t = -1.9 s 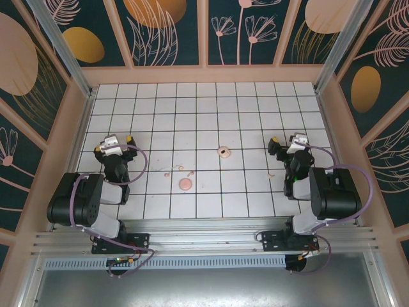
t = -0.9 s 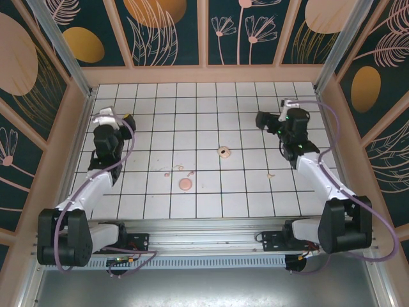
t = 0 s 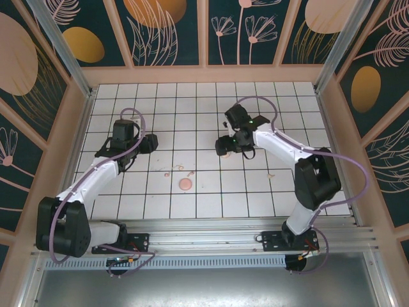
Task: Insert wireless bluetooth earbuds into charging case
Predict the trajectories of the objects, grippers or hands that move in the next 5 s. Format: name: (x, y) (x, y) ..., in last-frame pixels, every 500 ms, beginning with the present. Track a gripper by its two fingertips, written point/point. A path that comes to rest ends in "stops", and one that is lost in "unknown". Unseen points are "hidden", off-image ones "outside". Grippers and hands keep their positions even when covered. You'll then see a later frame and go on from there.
peach charging case: (224, 152) (224, 152) (224, 152) (224, 152) hidden (212, 133) (207, 135) (201, 137) (198, 139) stops
robot's left gripper: (141, 139)/(153, 138) (146, 142)/(158, 140) (147, 142)/(159, 141) (149, 142)/(160, 141) (157, 138)/(165, 137) (181, 134)/(187, 135) (191, 138)/(196, 141) (192, 139)/(197, 141) (194, 139)/(197, 141) (195, 140)/(197, 141) (196, 144)/(197, 146)
robot's right gripper: (220, 151)/(237, 147) (218, 154)/(230, 147) (218, 156)/(229, 149) (221, 157)/(228, 152) (221, 153)/(227, 147) (208, 141)/(213, 133) (199, 147)/(203, 137) (197, 146)/(200, 136) (196, 145)/(199, 135) (196, 148)/(201, 134) (213, 146)/(217, 130)

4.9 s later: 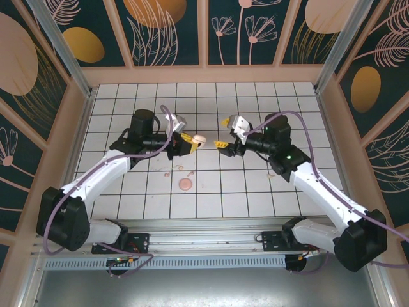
peach charging case: (199, 141) (198, 144) (197, 146) (197, 147) (197, 148) (196, 148) (196, 149) (196, 148) (197, 148) (201, 149) (204, 150)
robot's left gripper: (196, 141)/(197, 144) (195, 147)/(195, 150) (195, 147)/(195, 150) (195, 146)/(196, 153) (192, 145)/(194, 155) (193, 147)/(195, 156) (193, 147)/(194, 155) (193, 148)/(194, 153) (193, 148)/(194, 152) (194, 147)/(195, 150) (202, 153)/(203, 157)
robot's right gripper: (214, 142)/(220, 125) (207, 148)/(207, 135) (202, 152)/(200, 143) (202, 151)/(201, 146) (203, 149)/(203, 145) (201, 151)/(201, 147) (199, 152)/(199, 148) (199, 153)/(199, 146) (202, 140)/(202, 130) (208, 138)/(209, 128) (235, 124)/(240, 120)

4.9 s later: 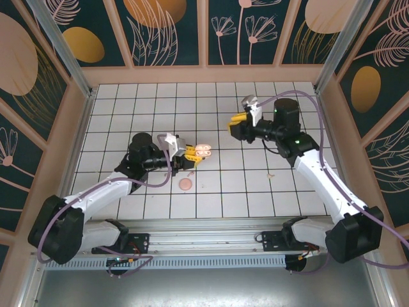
robot's right gripper: (226, 125)/(230, 119) (261, 143)/(268, 144) (265, 160)/(272, 162) (264, 165)/(272, 167) (262, 170)/(271, 173) (260, 174)/(269, 177) (261, 168)/(270, 171) (261, 174)/(270, 176) (260, 175)/(269, 177) (258, 167)/(267, 170) (259, 170)/(268, 173)

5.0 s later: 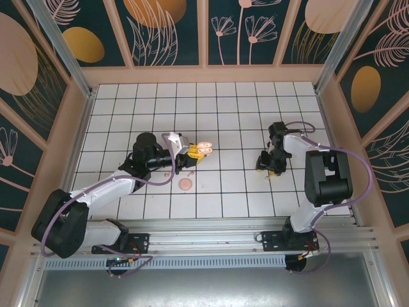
peach charging case: (204, 148) (204, 147) (204, 147) (204, 147) (204, 147) (204, 147) (207, 148) (213, 148) (215, 146) stops
peach wireless earbud: (268, 178) (266, 179) (264, 180) (262, 181) (261, 182) (262, 182) (262, 182) hidden (224, 143) stops
robot's left gripper: (202, 150)/(203, 154) (202, 150)/(203, 154) (202, 150)/(203, 153) (202, 149)/(203, 153) (202, 150)/(203, 153) (202, 150)/(203, 153) (204, 150)/(205, 153) (211, 150)/(212, 154) (213, 148)/(215, 151) stops
robot's right gripper: (259, 170)/(268, 173) (258, 178)/(268, 181) (256, 180)/(265, 182) (258, 178)/(266, 179) (260, 177)/(265, 178) (261, 180)/(265, 181) (259, 171)/(263, 172) (243, 143)/(247, 143) (230, 138)/(233, 137) (223, 139)/(226, 138) (222, 140)/(226, 139)

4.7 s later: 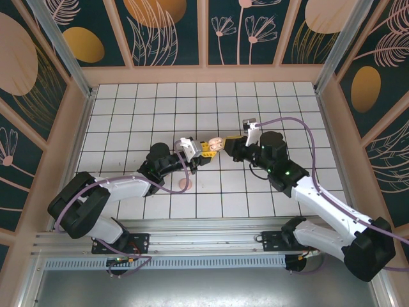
robot's right gripper: (223, 140)/(226, 139) (222, 141)/(225, 140) (222, 141)/(225, 140) (220, 142)/(223, 141) (217, 144)/(221, 142) (214, 145)/(222, 142) (219, 142)/(227, 138) (227, 136)/(230, 135) (224, 140)/(226, 139) (223, 140)/(224, 140) (220, 141)/(222, 141)

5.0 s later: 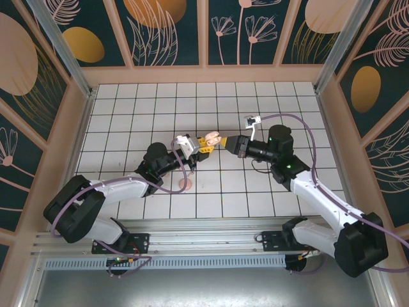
peach charging case: (213, 138) (212, 138) (212, 138) (210, 136) (209, 133) (199, 131) (176, 128) (157, 126) (153, 125) stops
peach wireless earbud: (217, 139) (216, 139) (216, 139) (214, 137) (213, 135) (202, 132) (179, 129) (160, 126) (156, 125) stops
robot's left gripper: (211, 141)/(213, 145) (211, 141)/(212, 144) (211, 141)/(213, 144) (211, 141)/(212, 144) (212, 139)/(213, 142) (197, 131)/(199, 134) (173, 129)/(175, 131) (156, 130)/(159, 131) (153, 129)/(156, 129) stops
robot's right gripper: (220, 141)/(222, 141) (217, 143)/(218, 143) (220, 141)/(223, 140) (219, 139)/(224, 139) (220, 138)/(225, 138) (222, 133)/(228, 133) (194, 134)/(203, 134) (178, 151)/(187, 150) (176, 165)/(184, 163) (176, 169)/(183, 168) (178, 169)/(183, 168)

